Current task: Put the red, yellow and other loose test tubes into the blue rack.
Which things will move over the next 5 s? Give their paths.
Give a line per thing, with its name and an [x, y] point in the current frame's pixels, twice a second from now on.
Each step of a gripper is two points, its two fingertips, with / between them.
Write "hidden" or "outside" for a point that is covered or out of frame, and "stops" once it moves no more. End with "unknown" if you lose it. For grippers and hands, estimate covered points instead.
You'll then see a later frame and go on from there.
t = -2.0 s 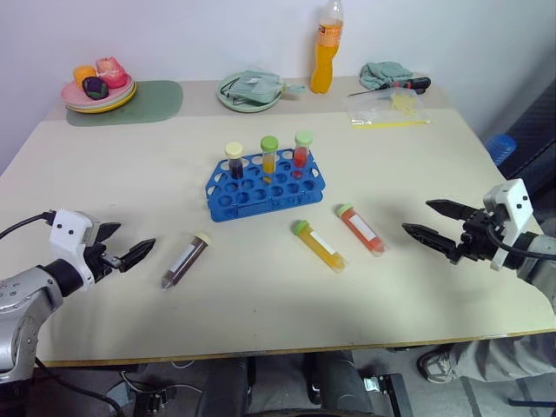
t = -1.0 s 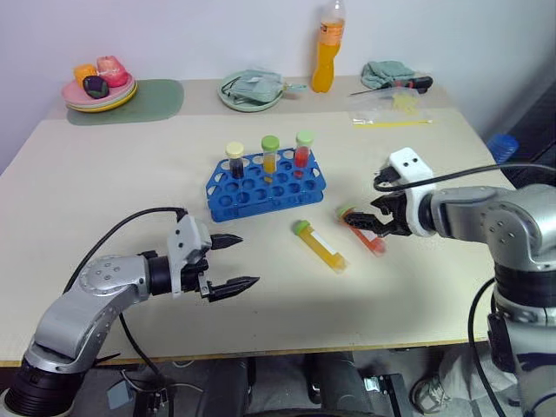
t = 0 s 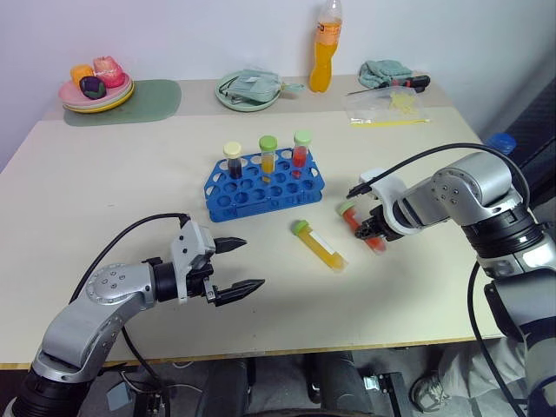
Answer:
red test tube with light green cap: [361, 228] [334, 167] [312, 149] [312, 157] [310, 160] [307, 161] [306, 162] [306, 162] [306, 164] [305, 169] [304, 175]
left gripper: [248, 242]/[265, 281] [235, 235]/[257, 267] [233, 223]/[257, 253] [233, 221]/[257, 251] stops
right gripper: [370, 220]/[355, 234] [343, 164]/[323, 171] [322, 147]/[301, 150] [321, 154]/[303, 157] [319, 157]/[301, 160] [316, 157]/[297, 162] [324, 150]/[294, 159] [324, 148]/[289, 157] [320, 148]/[289, 157] [317, 151]/[289, 162] [314, 155]/[290, 168]

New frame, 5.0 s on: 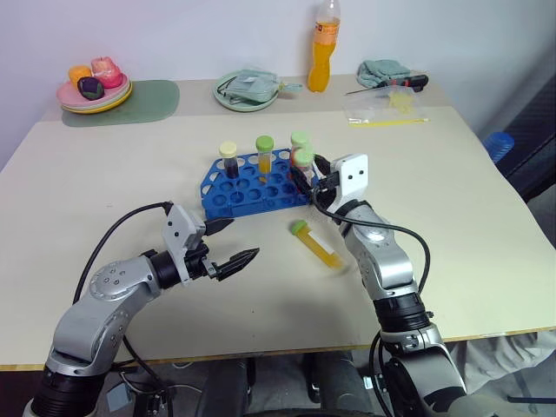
yellow test tube with green cap: [320, 246] [321, 245] [322, 244] [328, 242] [287, 182] [266, 160] [266, 166] [267, 172] [271, 178] [274, 182] [274, 182]
left gripper: [235, 219]/[260, 248] [230, 225]/[253, 257] [224, 233]/[245, 267] [220, 242]/[239, 278] [218, 232]/[240, 265] [215, 228]/[238, 258] [214, 228]/[237, 258] [214, 228]/[238, 258] [195, 218]/[222, 247] [173, 238]/[199, 264] [174, 238]/[197, 258]
right gripper: [314, 155]/[290, 168] [322, 177]/[292, 193] [325, 205]/[302, 219] [328, 228]/[314, 238] [293, 168]/[275, 177] [273, 147]/[254, 154] [273, 154]/[256, 161] [273, 160]/[257, 167] [277, 177]/[262, 201] [275, 205]/[268, 245] [269, 212]/[264, 253]

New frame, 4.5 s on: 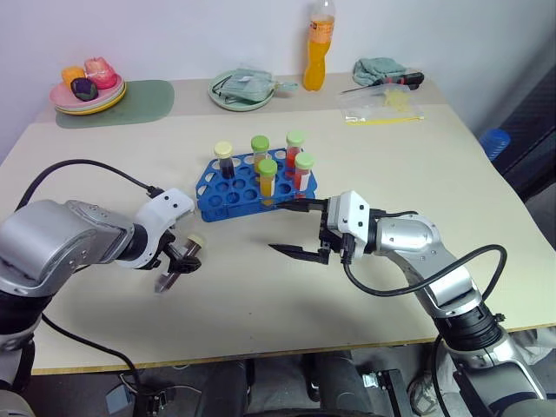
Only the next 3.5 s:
dark test tube with cream cap: [186, 261] [184, 260] [174, 255] [215, 150] [241, 169] [248, 173] [247, 177] [239, 186]
left gripper: [173, 238]/[199, 264] [174, 238]/[197, 258] [173, 240]/[186, 251] [207, 139]/[225, 142] [231, 161]/[250, 162] [239, 165]/[258, 166] [238, 171]/[257, 173] [162, 176]/[195, 192]
right gripper: [275, 205]/[268, 245] [269, 212]/[264, 253] [266, 214]/[260, 256] [321, 199]/[299, 222] [331, 197]/[308, 218] [332, 196]/[309, 217] [328, 197]/[306, 217] [398, 196]/[374, 219]

